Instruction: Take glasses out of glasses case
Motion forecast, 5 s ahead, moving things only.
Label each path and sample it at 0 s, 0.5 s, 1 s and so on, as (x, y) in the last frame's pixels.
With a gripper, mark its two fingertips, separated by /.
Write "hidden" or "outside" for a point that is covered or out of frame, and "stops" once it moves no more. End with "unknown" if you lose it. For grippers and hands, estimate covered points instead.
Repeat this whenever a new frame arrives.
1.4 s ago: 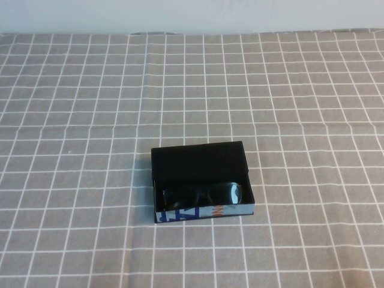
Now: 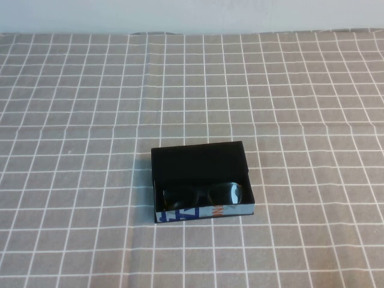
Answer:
black glasses: (202, 196) (202, 196) (202, 196) (203, 202) (204, 204) (204, 204) (204, 204) (204, 204) (210, 187) (216, 171) (234, 165)
robot's right gripper: outside outside (382, 241)/(382, 241) (279, 180)/(279, 180) (196, 194)/(196, 186) (201, 200)/(198, 181) (203, 203)/(199, 185) (204, 205)/(200, 187) (204, 207)/(202, 192) (204, 202)/(204, 199) (247, 147)/(249, 145)

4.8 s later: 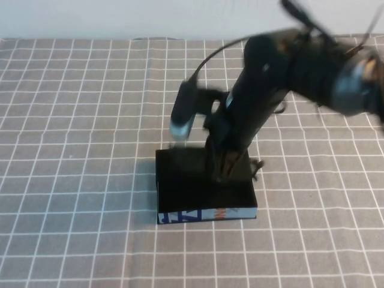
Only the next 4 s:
black glasses: (219, 161) (257, 170) (295, 180) (293, 175) (293, 172) stops
robot's right gripper: (210, 167)/(210, 165) (293, 158)/(295, 158) (286, 170)/(301, 171) (347, 175)/(352, 175) outside outside outside outside outside

